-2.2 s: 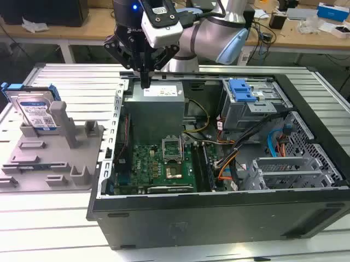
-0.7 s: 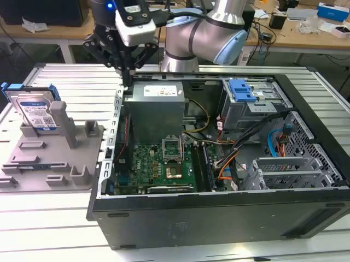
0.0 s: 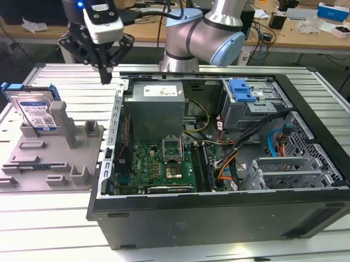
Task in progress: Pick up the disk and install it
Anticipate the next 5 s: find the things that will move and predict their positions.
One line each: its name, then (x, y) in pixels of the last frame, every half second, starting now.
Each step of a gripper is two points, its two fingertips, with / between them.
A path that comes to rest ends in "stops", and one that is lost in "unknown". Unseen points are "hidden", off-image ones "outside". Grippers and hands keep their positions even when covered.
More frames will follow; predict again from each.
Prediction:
gripper: (105, 81)/(104, 81) (91, 79)/(90, 79) (80, 78)/(79, 78) (66, 76)/(66, 76) (54, 75)/(54, 75) (47, 73)/(47, 73) (40, 71)/(40, 71) stops

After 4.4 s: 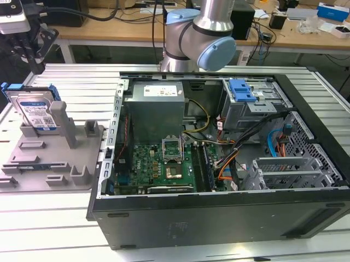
gripper: (39, 71)/(39, 71) (39, 71)/(38, 71) (39, 71)/(38, 71) (38, 72)/(37, 72) (41, 72)/(34, 73) (47, 71)/(27, 74) (47, 71)/(27, 75) (47, 71)/(28, 76) (47, 71)/(29, 77) (48, 71)/(31, 78) (48, 71)/(32, 79)

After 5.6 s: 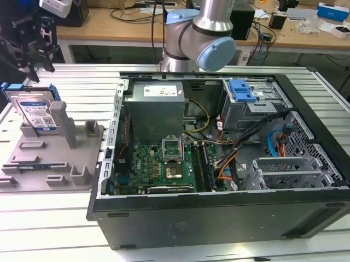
gripper: (49, 71)/(35, 80) (51, 71)/(39, 80) (52, 70)/(40, 80) (52, 70)/(40, 80) (51, 70)/(42, 80) (49, 68)/(41, 77) (44, 68)/(36, 77) (40, 68)/(32, 78) (34, 69)/(25, 78) (27, 70)/(19, 79) (23, 72)/(15, 81)

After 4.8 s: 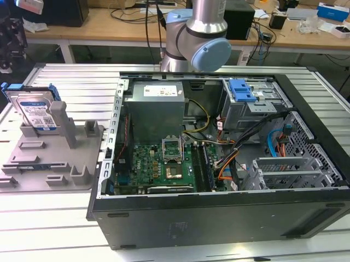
gripper: (24, 71)/(16, 80) (21, 73)/(13, 82) (19, 76)/(11, 86) (19, 77)/(10, 86) (19, 77)/(11, 87) (20, 78)/(11, 88) (21, 80)/(13, 89) (22, 82)/(14, 92) (23, 84)/(15, 93) (23, 85)/(15, 95) (23, 87)/(15, 96)

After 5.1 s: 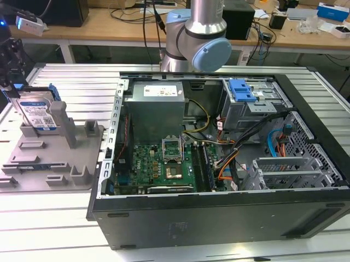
gripper: (23, 87)/(15, 96) (24, 88)/(16, 98) (25, 90)/(17, 100) (26, 91)/(18, 101) (26, 92)/(19, 102) (26, 93)/(19, 103) stops

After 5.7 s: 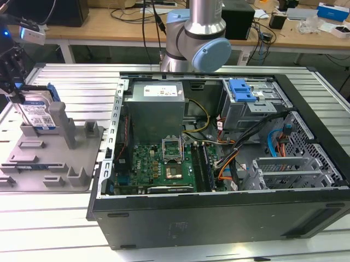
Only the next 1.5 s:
gripper: (25, 94)/(19, 101) (24, 93)/(18, 99) (22, 90)/(17, 97) (21, 87)/(15, 94)

